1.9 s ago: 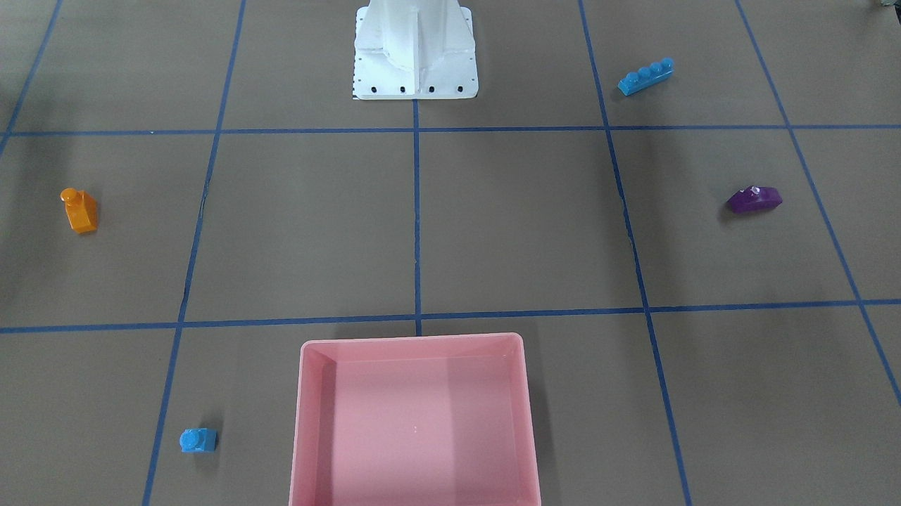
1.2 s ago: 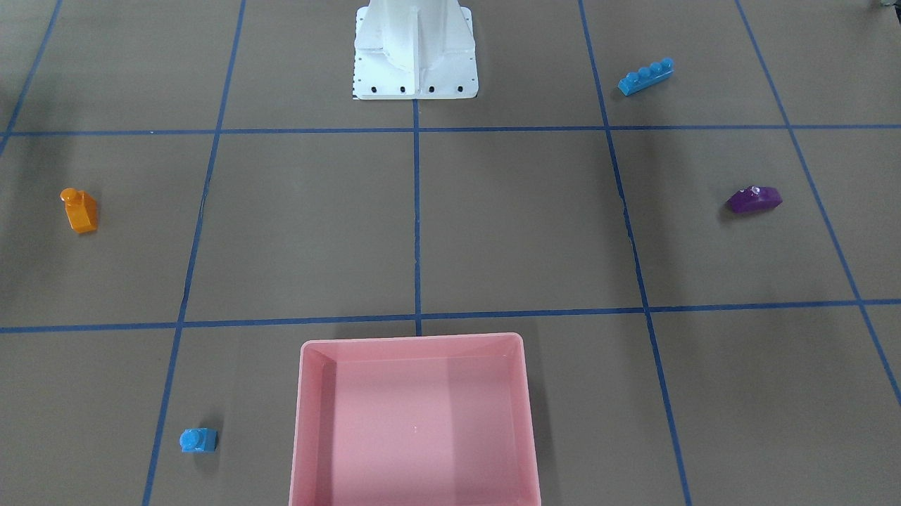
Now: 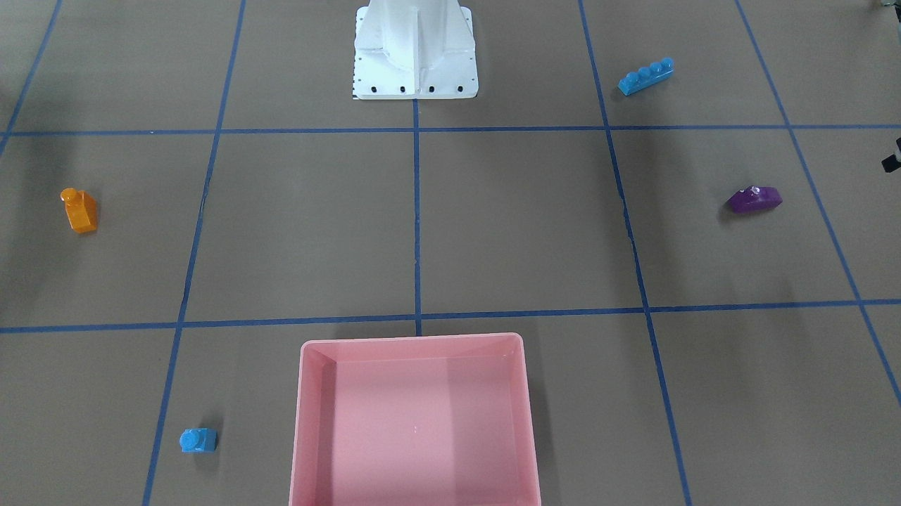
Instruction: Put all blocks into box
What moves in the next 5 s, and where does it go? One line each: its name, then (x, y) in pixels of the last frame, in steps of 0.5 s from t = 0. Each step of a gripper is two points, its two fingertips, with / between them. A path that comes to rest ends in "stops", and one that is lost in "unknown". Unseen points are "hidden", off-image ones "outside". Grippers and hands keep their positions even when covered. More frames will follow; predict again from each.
orange block: (80, 211) (80, 211) (80, 211) (95, 223) (124, 245) (152, 267) (243, 325) (349, 393) (402, 422) (421, 427) (432, 430)
robot's left gripper: outside/(879, 169) (890, 183)/(845, 175) (888, 183)/(843, 175) (888, 184)/(843, 176) (881, 184)/(836, 177) (832, 176)/(795, 187) (817, 166)/(788, 189) (818, 157)/(796, 186) (815, 156)/(801, 190) (796, 164)/(787, 200) (770, 185)/(763, 222)
robot's right gripper: outside (58, 197)/(7, 208) (98, 198)/(49, 210) (107, 200)/(63, 209) (97, 204)/(79, 208) (157, 247)/(137, 249) (277, 325)/(254, 323) (388, 392)/(365, 387) (407, 417)/(383, 411) (418, 421)/(356, 408) (287, 419)/(225, 410)

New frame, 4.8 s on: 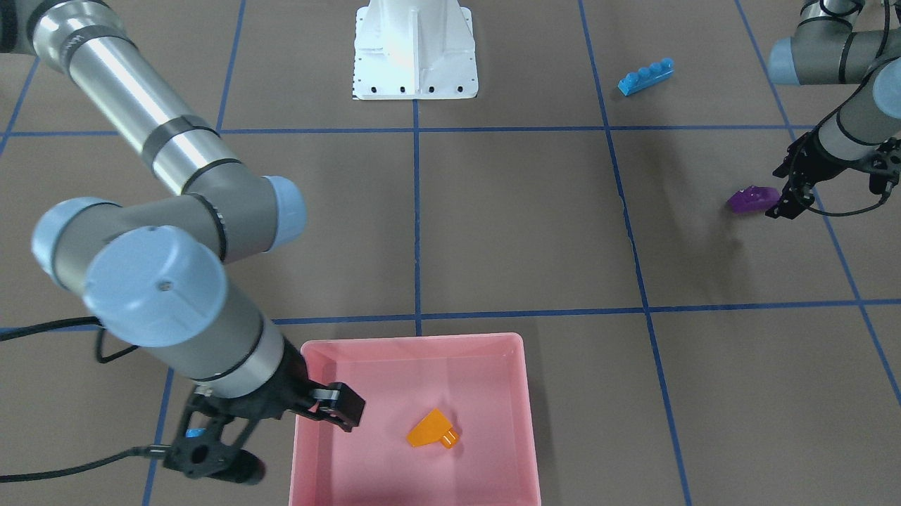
purple block: (755, 200) (753, 200) (749, 200) (743, 200) (739, 203) (738, 204) (738, 204) (679, 252) (619, 302) (566, 343) (530, 360)
robot's left gripper: (778, 177)/(770, 214) (766, 188)/(760, 224) (760, 189)/(755, 223) (749, 187)/(745, 216) (747, 183)/(743, 214) (745, 184)/(741, 215) (742, 194)/(739, 216) (709, 212)/(706, 226) (634, 272)/(630, 289) (547, 333)/(538, 353) (469, 374)/(456, 394)
robot's right gripper: (347, 423)/(283, 412) (257, 416)/(196, 408) (225, 409)/(167, 401) (219, 403)/(161, 396) (217, 403)/(159, 395) (218, 402)/(161, 394) (194, 402)/(137, 394) (141, 390)/(86, 384) (56, 330)/(5, 324) outside outside

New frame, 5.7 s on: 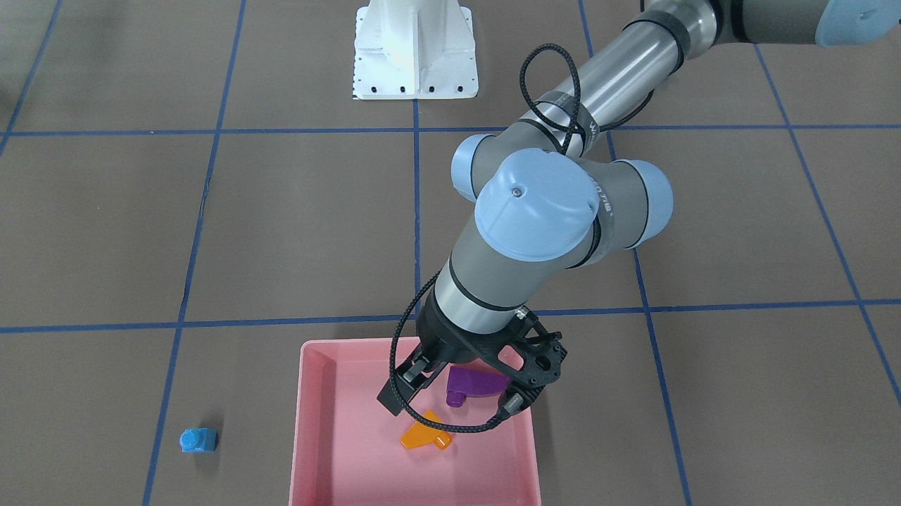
green block: hidden hidden hidden hidden hidden hidden hidden (44, 275) (180, 310) (286, 347) (330, 367)
robot's left gripper: (442, 355)/(396, 401) (464, 316)/(406, 349) (569, 249)/(514, 261) (636, 212)/(584, 218) (676, 172)/(626, 166) (668, 130)/(624, 116) (647, 96)/(611, 78) (660, 90)/(630, 66) (661, 84)/(635, 59) (653, 85)/(629, 61) (650, 85)/(629, 64)
robot's right gripper: outside outside outside outside outside outside outside (36, 265)/(18, 264) (215, 309)/(194, 305) (321, 341)/(299, 335) (348, 359)/(326, 354)

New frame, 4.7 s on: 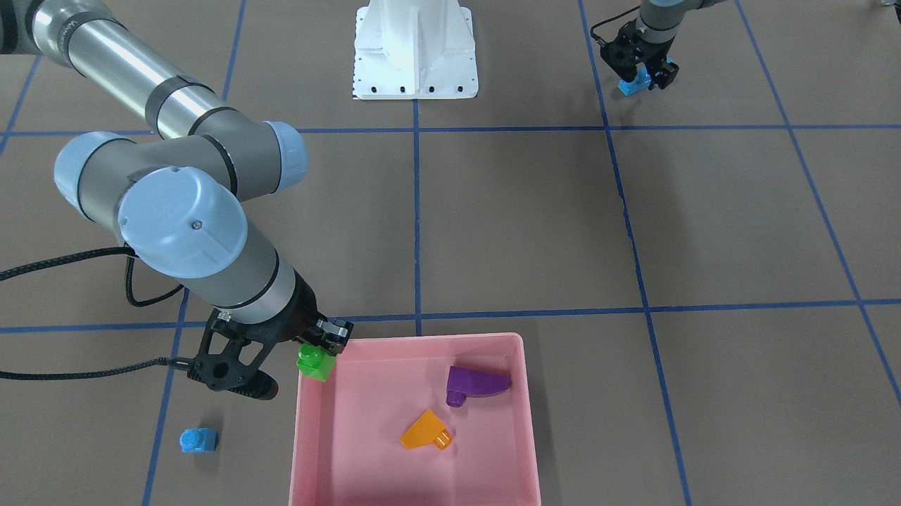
green block: (318, 358) (335, 371) (351, 384) (367, 396) (367, 396) (367, 396) (367, 396) (367, 396) (367, 396) (367, 396) hidden
long blue block: (642, 77) (640, 75) (637, 74) (635, 72) (601, 144) (566, 217) (530, 301) (493, 403) (479, 434) (469, 458) (469, 458)
small blue block: (198, 440) (198, 440) (198, 440) (198, 440) (198, 440) (198, 440) (198, 440) (199, 442) (201, 455) (219, 461) (285, 444)
robot's left gripper: (652, 86)/(628, 62) (648, 84)/(630, 66) (644, 82)/(634, 71) (640, 78)/(630, 68) (610, 99)/(598, 89) (585, 186)/(567, 177) (539, 296)/(515, 290) (502, 395)/(477, 391) (493, 428)/(462, 424) (508, 417)/(439, 407) (620, 354)/(556, 341)
robot's right gripper: (334, 348)/(312, 342) (355, 366)/(334, 360) (368, 385)/(347, 379) (374, 393)/(325, 379) (284, 412)/(226, 395) (228, 439)/(169, 424) (217, 451)/(160, 439) (228, 444)/(174, 434) (217, 442)/(196, 438) (238, 468)/(215, 462) (335, 455)/(312, 447)

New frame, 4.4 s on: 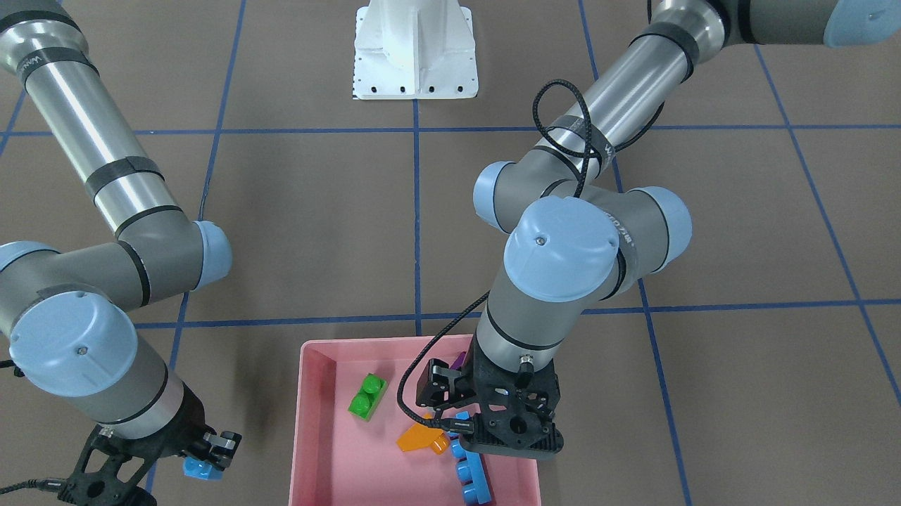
small blue block: (203, 465) (269, 448) (335, 431) (379, 426) (393, 429) stops
robot's left gripper: (506, 424)/(441, 415) (577, 370)/(513, 359) (772, 308)/(708, 289) (898, 259)/(835, 241) outside/(883, 220) outside outside outside outside outside outside
robot's right gripper: (223, 462)/(201, 457) (312, 462)/(289, 454) (374, 433)/(353, 427) (387, 428)/(345, 415) (239, 390)/(172, 372) outside outside outside outside outside outside

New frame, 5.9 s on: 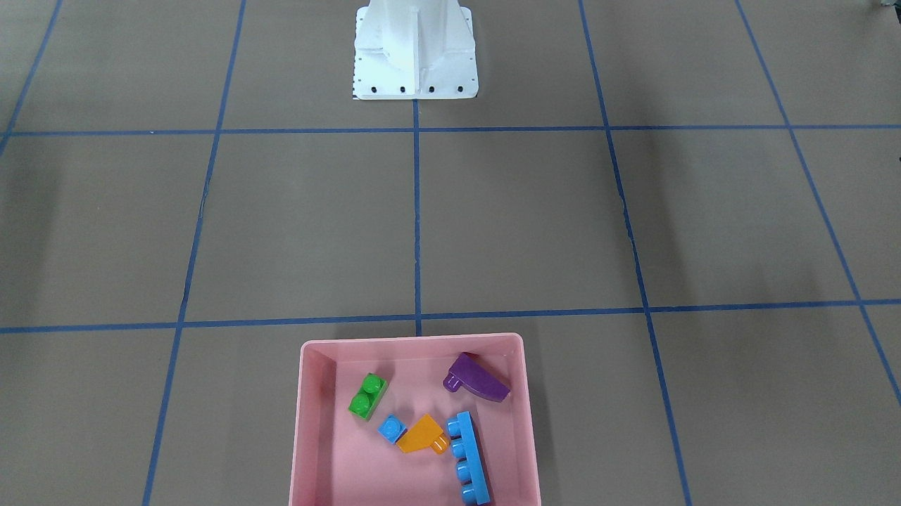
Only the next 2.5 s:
robot's left gripper: outside outside/(898, 163) outside/(900, 163) outside outside/(899, 143) outside/(897, 138)

